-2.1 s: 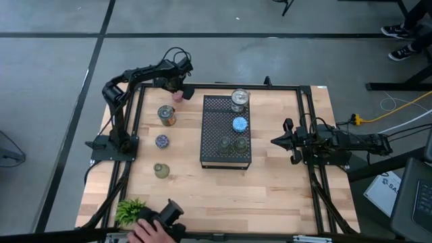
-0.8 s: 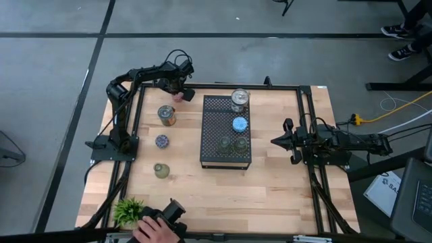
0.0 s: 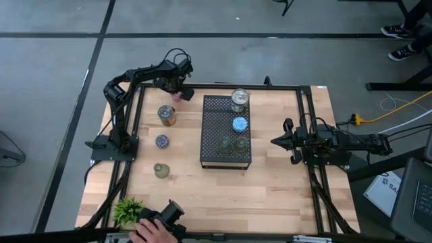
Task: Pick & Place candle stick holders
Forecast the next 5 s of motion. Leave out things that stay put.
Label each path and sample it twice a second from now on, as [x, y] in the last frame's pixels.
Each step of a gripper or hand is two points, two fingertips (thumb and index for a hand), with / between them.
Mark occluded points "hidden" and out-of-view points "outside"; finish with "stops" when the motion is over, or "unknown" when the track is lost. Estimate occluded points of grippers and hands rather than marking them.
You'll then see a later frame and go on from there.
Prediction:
pink patterned candle tin: [177, 96] [180, 90] [189, 95] [198, 105] [208, 115] [211, 119] [213, 123] [215, 126] stops
black camera: [164, 221] [164, 227] [157, 240] hidden hidden hidden hidden hidden hidden hidden hidden
human hand: [156, 221]/[142, 220] [153, 229]/[138, 233] outside outside outside outside outside outside outside outside outside
robot's left gripper: [173, 94]/[183, 98] [178, 88]/[188, 94] [187, 91]/[196, 99] [194, 99]/[201, 109] [208, 110]/[210, 122] [214, 116]/[214, 130] [216, 120]/[216, 133] stops

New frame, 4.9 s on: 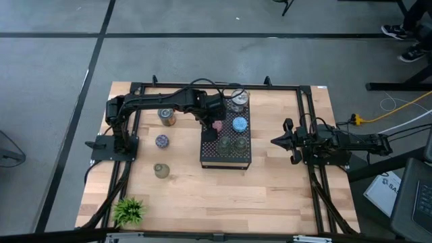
pink patterned candle tin: [215, 126] [215, 126] [214, 126] [214, 126] [214, 126] [215, 126] [219, 126] [223, 126] [224, 126] stops
robot's left gripper: [216, 119]/[217, 133] [215, 116]/[216, 131] [205, 115]/[205, 130] [203, 121]/[202, 131] [206, 124]/[205, 127] [207, 125]/[207, 125] [211, 125]/[211, 125] [216, 125]/[216, 125] [216, 125]/[216, 125] [217, 129]/[217, 129] [220, 128]/[220, 128]

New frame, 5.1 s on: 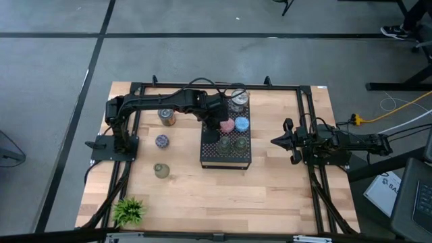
robot's left gripper: [221, 128]/[221, 128] [219, 128]/[219, 128] [210, 127]/[210, 127] [202, 125]/[202, 125] [183, 113]/[184, 114] [175, 101]/[179, 105] [161, 105]/[173, 111] [158, 102]/[173, 109] stops

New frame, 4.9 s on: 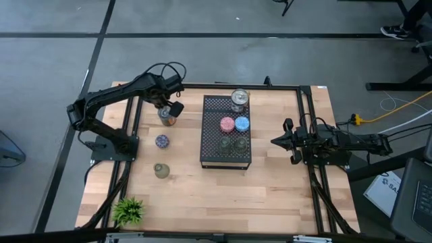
robot's left gripper: [159, 102]/[173, 111] [159, 104]/[173, 112] [158, 106]/[172, 113] [158, 104]/[171, 113] [158, 104]/[172, 112] [158, 108]/[172, 115] [160, 109]/[174, 116] [162, 108]/[175, 115] [163, 111]/[176, 118] stops

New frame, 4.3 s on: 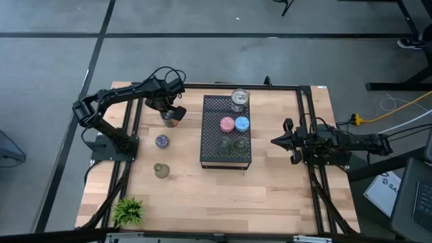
orange can with silver lid: [169, 117] [170, 118] [170, 119] [170, 120] [172, 119] [173, 117] [173, 117] [173, 112] [174, 111] [175, 108] [180, 100]
robot's left gripper: [164, 111]/[177, 118] [164, 111]/[178, 118] [166, 112]/[178, 119] [165, 113]/[176, 120] [168, 110]/[180, 116] [168, 110]/[180, 116] [168, 110]/[180, 116] [167, 107]/[179, 113] [168, 103]/[180, 110] [169, 102]/[181, 109] [175, 91]/[186, 101]

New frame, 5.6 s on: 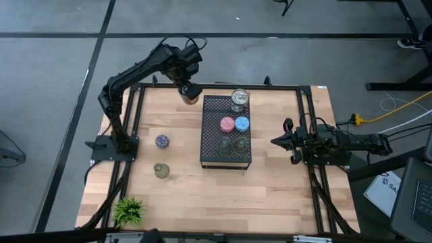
orange can with silver lid: [188, 93] [197, 91] [206, 94] [212, 97] stops
black camera: [154, 239] [162, 239] [175, 241] [187, 242] [191, 242] [193, 242] [193, 242] [191, 242] [187, 241] [182, 241] [178, 241]
robot's left gripper: [183, 84]/[193, 94] [188, 80]/[198, 91] [201, 82]/[209, 94] [208, 88]/[215, 100] [210, 88]/[216, 101] [211, 89]/[218, 102] [212, 88]/[220, 101] [214, 86]/[222, 100] [207, 85]/[214, 97] [203, 88]/[208, 96] [204, 91]/[206, 93]

